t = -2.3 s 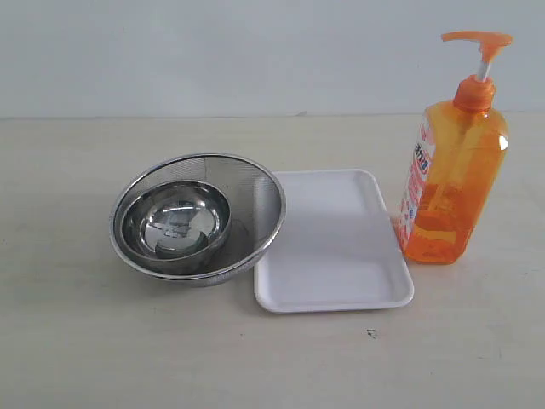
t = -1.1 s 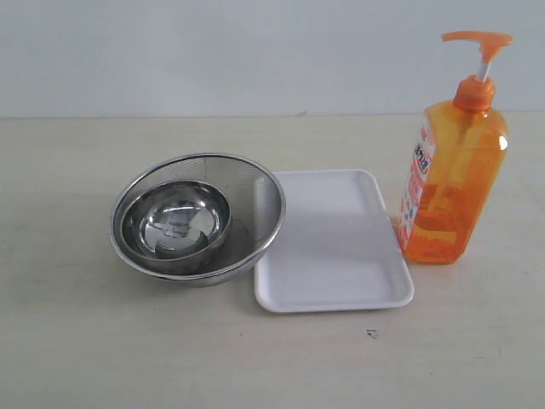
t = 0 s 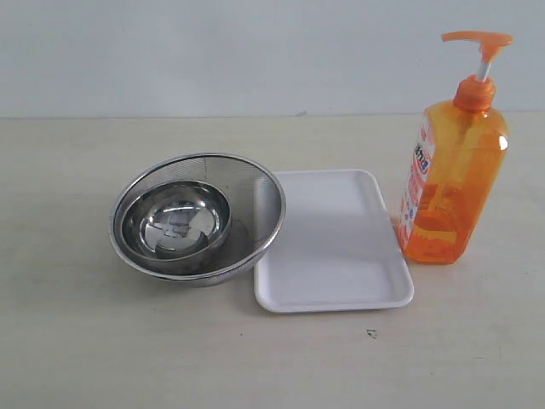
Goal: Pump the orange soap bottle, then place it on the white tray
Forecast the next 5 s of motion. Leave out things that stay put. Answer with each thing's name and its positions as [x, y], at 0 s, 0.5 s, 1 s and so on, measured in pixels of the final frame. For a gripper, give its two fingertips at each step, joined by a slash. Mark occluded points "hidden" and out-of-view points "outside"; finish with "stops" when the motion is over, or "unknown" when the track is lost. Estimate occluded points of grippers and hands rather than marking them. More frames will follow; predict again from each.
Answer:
robot's right gripper: outside outside outside outside outside [456, 233]/[541, 222] [426, 230]/[501, 211] [425, 247]/[500, 228] [426, 240]/[500, 216] [405, 234]/[472, 208] [435, 197]/[513, 180]

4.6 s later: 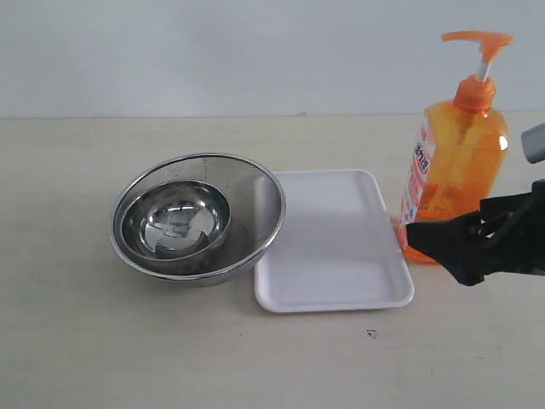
orange soap pump bottle: [454, 167] [454, 167] [451, 166] [448, 165] [447, 165] [445, 164] [447, 162] [447, 160] [451, 160] [453, 150] [456, 134]
robot's right gripper: [411, 234]/[480, 211] [435, 185]/[513, 168] [416, 181]/[486, 163] [421, 151]/[493, 131] [405, 154]/[471, 137] [404, 152]/[469, 136] [415, 153]/[479, 140] [422, 151]/[471, 141] [426, 149]/[474, 139] [445, 118]/[495, 108] [439, 117]/[489, 105]

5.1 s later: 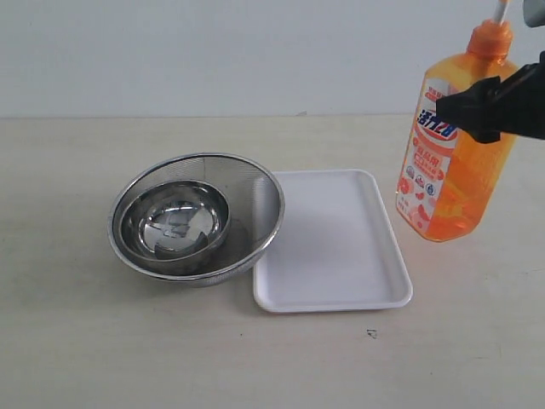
orange soap pump bottle: [457, 130] [410, 125] [363, 119] [314, 95] [254, 103] [175, 150] [88, 229] [48, 270] [50, 280] [60, 289] [68, 294]
robot's right gripper: [442, 106]/[493, 94] [396, 114]/[443, 99] [339, 93]/[388, 72] [285, 62]/[338, 37] [221, 78]/[277, 47] [117, 99]/[182, 59] outside/[45, 149] outside/[6, 223] outside/[2, 228] [17, 295]/[46, 225] [31, 305]/[57, 236]

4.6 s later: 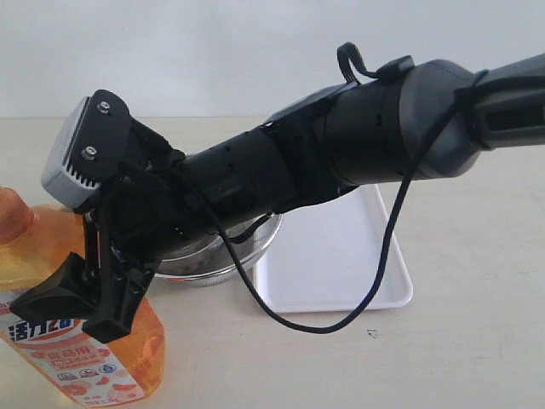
orange soap pump bottle: [62, 294] [70, 294] stops
robot's right gripper: [22, 302]/[49, 233] [37, 312]/[62, 243] [43, 303]/[71, 237] [48, 314]/[81, 244] [59, 327]/[94, 240] [97, 313]/[126, 218] [234, 366]/[253, 275] [305, 228]/[352, 164] [285, 191]/[345, 135] [316, 164]/[318, 163] [315, 163]/[316, 162]

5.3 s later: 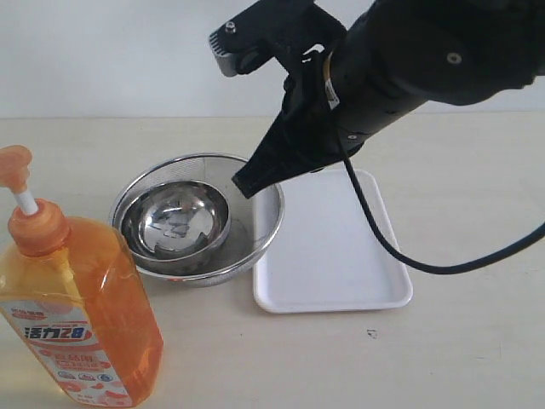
orange soap pump bottle: [73, 295] [73, 295] [73, 295] [73, 295] [75, 294] [77, 291] [78, 290] [79, 290] [79, 289] [84, 283] [95, 276]
robot's left gripper: outside outside outside outside outside outside outside outside/[0, 246] [21, 239]/[24, 243] [8, 252]/[12, 255] [10, 258]/[13, 262]
robot's right gripper: [287, 148]/[287, 148] [275, 157]/[275, 157] [259, 202]/[259, 202] [207, 245]/[207, 245] [206, 265]/[206, 265] [166, 315]/[166, 315] outside [68, 368]/[68, 368] [82, 359]/[82, 359] [95, 332]/[95, 332] [108, 318]/[108, 318]

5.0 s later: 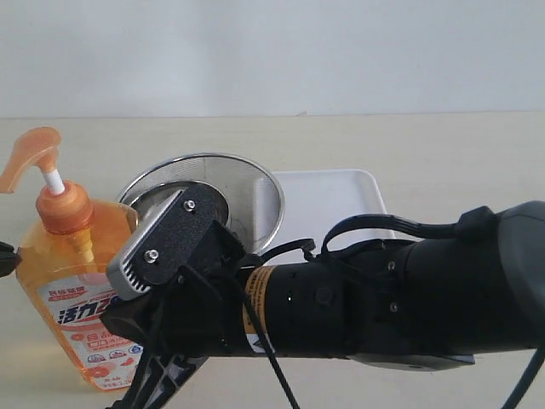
orange soap pump bottle: [95, 276] [95, 276] [95, 275] [99, 272] [107, 270] [115, 269] stops
robot's left gripper: [10, 258]/[13, 262] [29, 225]/[32, 228] [39, 236]/[42, 240] [29, 241]/[32, 245] [35, 237]/[38, 240] [27, 268]/[29, 272] outside outside outside/[63, 316] [24, 269]/[91, 295] [57, 255]/[117, 290]
robot's right gripper: [108, 318]/[108, 318] [120, 327]/[120, 326] [130, 328]/[130, 328] [134, 310]/[134, 310] [135, 307]/[135, 307] [163, 309]/[163, 309] [210, 265]/[210, 265] [213, 267]/[213, 266] [267, 211]/[268, 211] [260, 200]/[260, 200] [245, 179]/[245, 179]

